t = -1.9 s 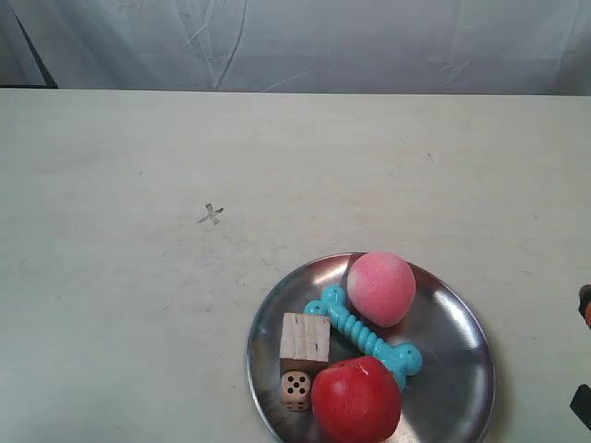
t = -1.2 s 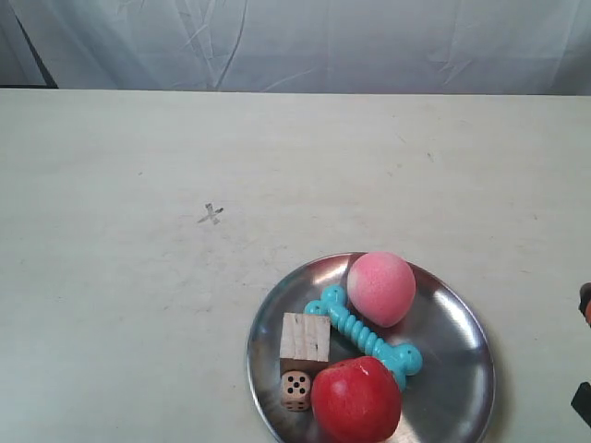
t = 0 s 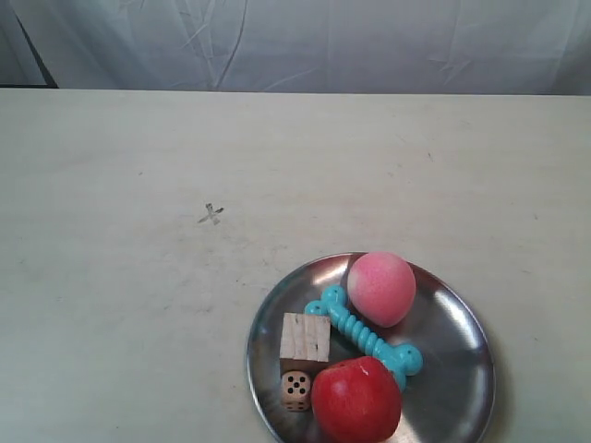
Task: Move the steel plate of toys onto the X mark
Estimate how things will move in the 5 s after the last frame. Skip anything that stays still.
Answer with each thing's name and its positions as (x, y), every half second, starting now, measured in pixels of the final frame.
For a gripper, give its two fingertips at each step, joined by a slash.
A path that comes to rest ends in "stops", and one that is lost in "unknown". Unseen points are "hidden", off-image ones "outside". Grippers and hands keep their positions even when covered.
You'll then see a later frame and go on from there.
robot's left gripper: outside (12, 9)/(12, 9) (168, 164)/(169, 164) (237, 193)/(237, 193) (216, 99)/(216, 99) (144, 50)/(145, 50) (240, 40)/(240, 40) (245, 72)/(245, 72) (41, 106)/(41, 106) (173, 190)/(180, 189) (234, 232)/(263, 245)
robot's right gripper: outside (521, 126)/(521, 126) (474, 264)/(484, 266) (453, 319)/(501, 341) (452, 351)/(498, 381) (452, 349)/(498, 377) (454, 339)/(500, 366) (455, 335)/(501, 360) (456, 329)/(502, 353) (452, 347)/(498, 372) (458, 400)/(507, 427)

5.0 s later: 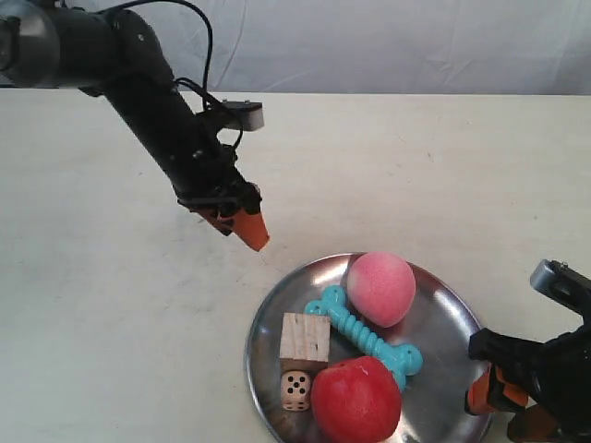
robot's left gripper: (234, 232)/(263, 245) (249, 283)/(278, 293) (264, 296)/(293, 309) (278, 311)/(307, 320) (278, 312)/(308, 321) (279, 312)/(309, 321) (279, 312)/(309, 321) (279, 312)/(309, 321) (280, 312)/(309, 322) (283, 314)/(305, 322) (287, 315)/(290, 316)
robot's right gripper: (458, 400)/(507, 427) (462, 408)/outside (461, 401)/(504, 440) (463, 394)/(505, 434) (461, 388)/(502, 427) (457, 388)/(497, 427) (450, 385)/(489, 422) (448, 387)/(487, 423) (444, 377)/(483, 410) (458, 407)/(470, 417) (459, 411)/(464, 416)

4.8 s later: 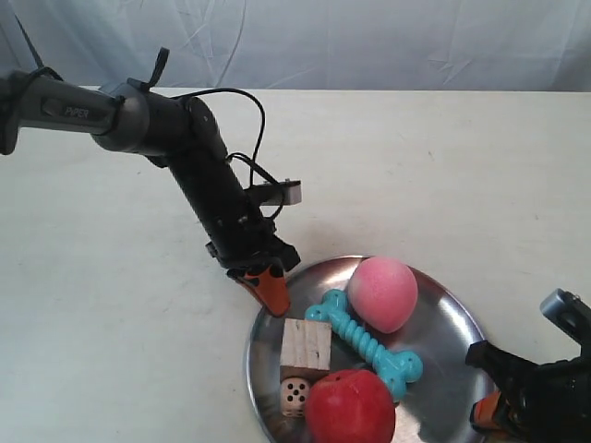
steel plate of toys: (372, 366) (363, 370) (343, 339) (296, 264) (246, 211) (231, 219) (232, 226) stops
robot's left gripper: (286, 316)/(290, 317) (282, 319)/(285, 320) (263, 300)/(268, 302) (215, 213)/(223, 216) (143, 178)/(150, 179) (145, 204)/(152, 204) (109, 205)/(142, 206) (85, 137)/(86, 137) outside (14, 96)/(14, 96) (13, 96)/(13, 96)
robot's right gripper: (460, 410)/(466, 415) (453, 414)/(458, 419) (430, 387)/(433, 389) (389, 267)/(391, 269) (312, 216)/(314, 217) (319, 220)/(321, 221) (305, 212)/(327, 229) (363, 139)/(365, 139) (493, 80)/(494, 80) (535, 157)/(536, 156) outside

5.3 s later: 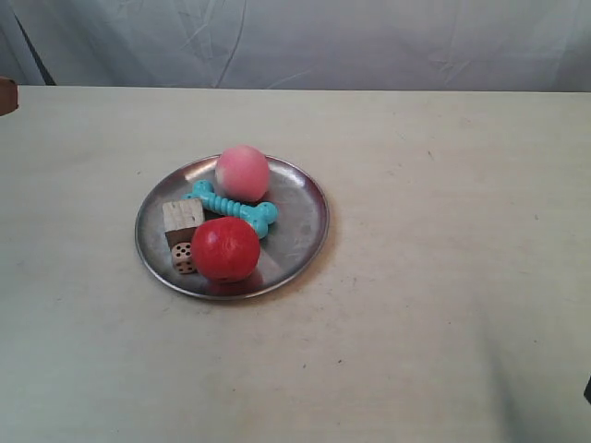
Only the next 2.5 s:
robot's left gripper: (13, 96)/(13, 96) outside outside outside outside outside

